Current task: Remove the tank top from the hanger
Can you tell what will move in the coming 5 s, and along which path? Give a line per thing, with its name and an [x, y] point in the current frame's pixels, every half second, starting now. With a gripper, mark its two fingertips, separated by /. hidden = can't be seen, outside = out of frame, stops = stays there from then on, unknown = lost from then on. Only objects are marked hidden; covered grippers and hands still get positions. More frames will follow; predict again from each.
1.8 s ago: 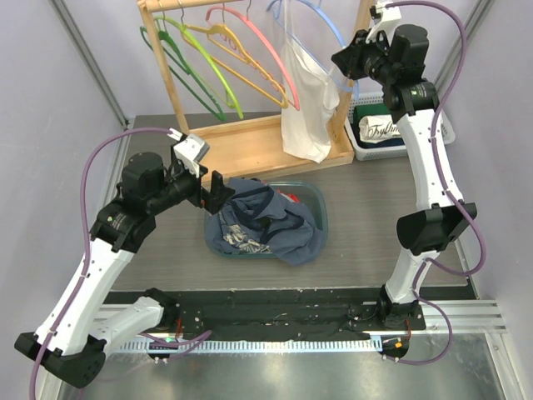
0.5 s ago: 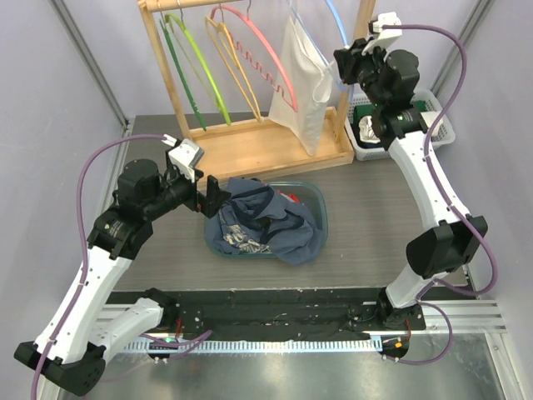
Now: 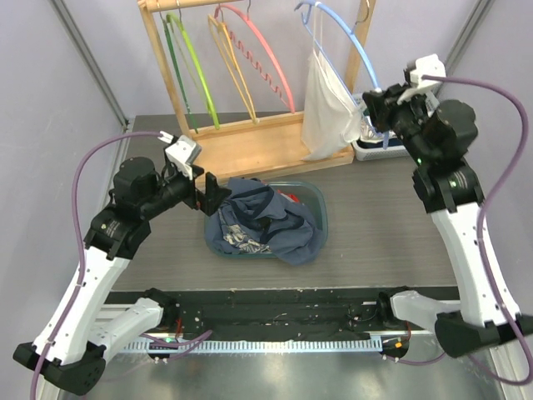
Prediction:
light blue hanger: [344, 67] [343, 64] [328, 70] [286, 100] [261, 144] [279, 167] [275, 179] [270, 186] [261, 185] [255, 185] [247, 178]
white tank top: [329, 108] [324, 114] [311, 132] [281, 170] [264, 197] [269, 209] [270, 214] [268, 215] [264, 216] [261, 218] [258, 215]
robot's left gripper: [204, 171]/[230, 189] [205, 162]/[231, 181] [202, 160]/[228, 179] [202, 156]/[224, 183] [187, 144]/[213, 176] [204, 158]/[224, 190] [204, 155]/[222, 192] [226, 159]/[232, 187] [233, 171]/[234, 190] [236, 177]/[236, 181] [232, 170]/[233, 174]
robot's right gripper: [367, 94]/[371, 92] [404, 102]/[408, 100] [384, 104]/[387, 100] [350, 119]/[352, 116] [298, 151]/[299, 148] [316, 176]/[317, 172] [318, 186]/[319, 183] [316, 196]/[316, 192] [309, 191]/[310, 188] [305, 190]/[306, 187] [310, 164]/[325, 145]

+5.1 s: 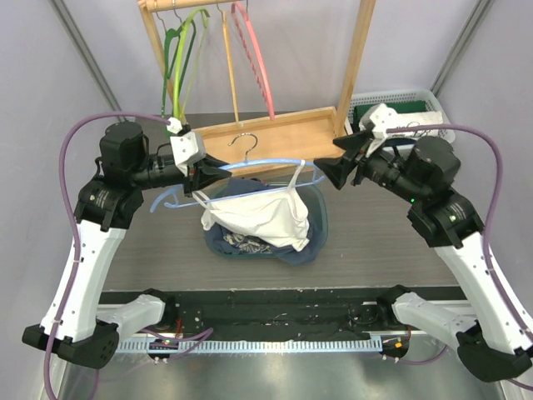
light blue hanger: [246, 177] [246, 170] [246, 168] [246, 168] [246, 170] [247, 172] [246, 175] [246, 171] [251, 168] [259, 183] [263, 188]
white tank top: [258, 215] [258, 212] [257, 210] [257, 210] [256, 210] [261, 210] [272, 205] [267, 217] [262, 219] stops
robot's left gripper: [230, 168]/[231, 172] [229, 162]/[230, 166] [228, 159]/[230, 163] [229, 161]/[230, 165] [229, 163]/[230, 167] [229, 165]/[230, 168] [227, 169]/[228, 173] [226, 165]/[227, 169] [235, 159]/[236, 162] [240, 177]/[240, 181] [241, 179]/[241, 183]
robot's right gripper: [315, 160]/[333, 141] [304, 180]/[314, 171] [291, 176]/[300, 167] [283, 173]/[290, 166] [283, 171]/[283, 171] [306, 162]/[306, 162] [335, 151]/[335, 151] [331, 179]/[338, 178] [338, 189]/[354, 167] [318, 178]/[329, 153] [312, 189]/[314, 172]

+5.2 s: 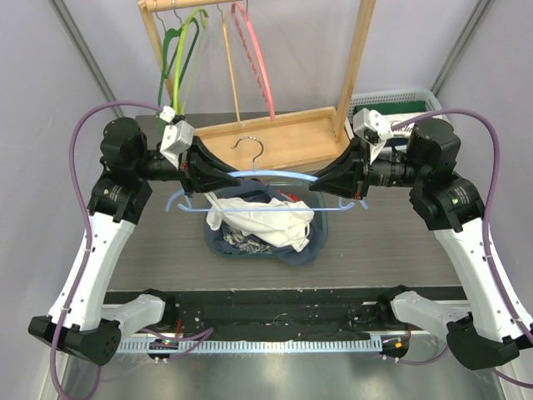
light blue hanger: [264, 186] [271, 183] [278, 176] [281, 173] [281, 173] [305, 180] [333, 190] [349, 181] [365, 171] [382, 156] [380, 128]
white tank top: [262, 221] [264, 222] [264, 219] [264, 218] [264, 218] [262, 210] [261, 201] [269, 208] [275, 213] stops
robot's left gripper: [241, 177]/[241, 181] [233, 156]/[239, 186] [203, 153]/[221, 174] [224, 176]/[238, 189] [226, 174]/[227, 174] [221, 162]/[221, 163] [224, 123]/[224, 123] [258, 177]/[259, 177] [246, 178]/[258, 194] [264, 189]/[280, 212] [277, 209]/[278, 211]
robot's right gripper: [310, 182]/[311, 180] [313, 183]/[314, 180] [319, 176]/[320, 173] [321, 177]/[322, 174] [321, 176]/[323, 173] [325, 181]/[327, 178] [372, 200]/[375, 196] [405, 180]/[409, 177] [400, 193]/[404, 189] [432, 174]/[437, 172] [400, 137]/[405, 136]

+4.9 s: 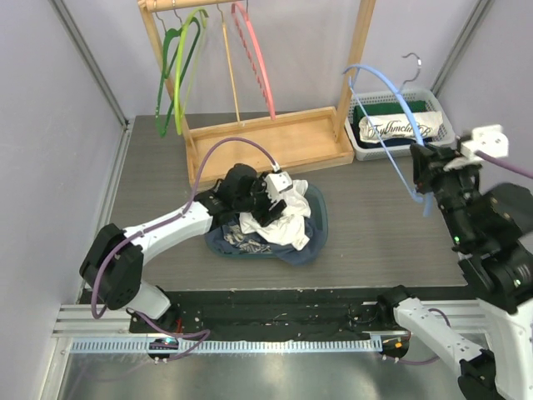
light blue hanger: [391, 129] [356, 102] [337, 59] [326, 38] [323, 41] stops
white tank top: [277, 215] [273, 201] [265, 209] [262, 224] [261, 225] [260, 228] [258, 231] [259, 226] [259, 215] [252, 221] [249, 231]
teal plastic bin: [266, 219] [266, 219] [266, 219] [266, 219] [266, 219] [266, 219] [267, 218] [269, 215] [273, 210] [268, 209] [267, 213]
navy printed garment: [266, 222] [267, 224] [267, 223] [266, 222] [266, 222] [268, 222] [270, 221] [273, 217] [276, 215] [273, 216] [272, 221]
robot's left gripper: [273, 200]/[281, 215] [277, 187]/[277, 188] [268, 203]/[269, 207] [260, 216]/[261, 220] [259, 221]/[259, 225] [258, 221]/[258, 225] [248, 230]/[250, 238] [249, 218]/[252, 226] [251, 182]/[258, 188] [249, 191]/[255, 196] [242, 218]/[247, 224]
robot's right gripper: [413, 142]/[418, 141] [367, 114]/[371, 113] [353, 56]/[357, 55] [340, 39]/[344, 37] [320, 78]/[345, 71] [309, 176]/[333, 171] [274, 199]/[291, 197] [278, 198]/[278, 198] [278, 215]/[278, 215] [268, 216]/[269, 216] [264, 225]/[264, 225]

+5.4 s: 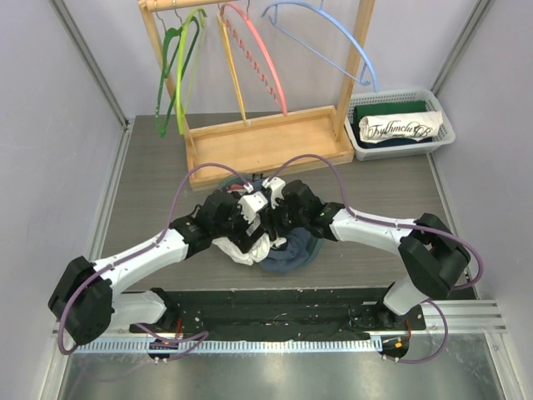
white tank top: [247, 239] [242, 232] [239, 231] [237, 231] [239, 231] [238, 229] [241, 219] [253, 204] [264, 214] [271, 222] [272, 223]
navy printed garment: [272, 225] [271, 224] [266, 224] [265, 224] [265, 224] [265, 224] [264, 222] [263, 219] stops
robot's left gripper: [240, 216]/[258, 238] [238, 170]/[261, 193] [185, 178]/[215, 188] [171, 172]/[201, 172] [173, 170]/[203, 169] [176, 190]/[205, 190] [170, 184]/[199, 184] [167, 181]/[195, 182] [171, 181]/[199, 183] [174, 183]/[201, 186] [174, 177]/[202, 181]
robot's right gripper: [261, 235]/[271, 227] [281, 216]/[305, 200] [255, 240]/[272, 211] [236, 243]/[249, 217] [266, 202]/[266, 202] [236, 244]/[252, 215] [239, 245]/[244, 234] [265, 207]/[268, 204] [265, 244]/[280, 226] [271, 203]/[297, 180] [331, 184]/[363, 181]

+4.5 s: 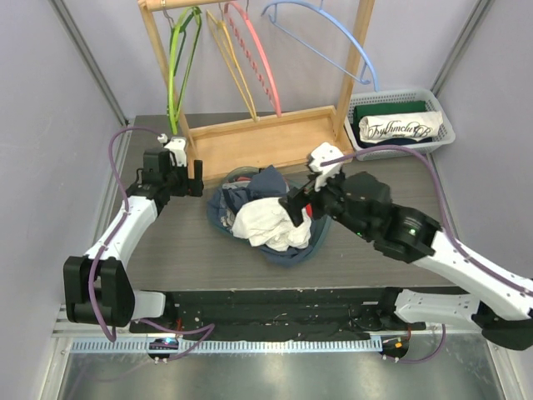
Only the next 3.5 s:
light blue hanger: [322, 40] [322, 40] [320, 40] [318, 39] [313, 45] [317, 46] [315, 51] [311, 56]
robot's left gripper: [174, 183]/[202, 186] [174, 175]/[202, 179] [173, 167]/[200, 170] [171, 152]/[198, 152] [174, 139]/[201, 139] [176, 134]/[201, 134] [172, 137]/[198, 137] [163, 154]/[191, 156]
robot's right gripper: [281, 199]/[308, 176] [338, 183]/[369, 182] [339, 127]/[366, 131] [343, 106]/[368, 107] [340, 102]/[350, 102] [343, 110]/[349, 110] [330, 118]/[351, 118] [333, 125]/[363, 127]

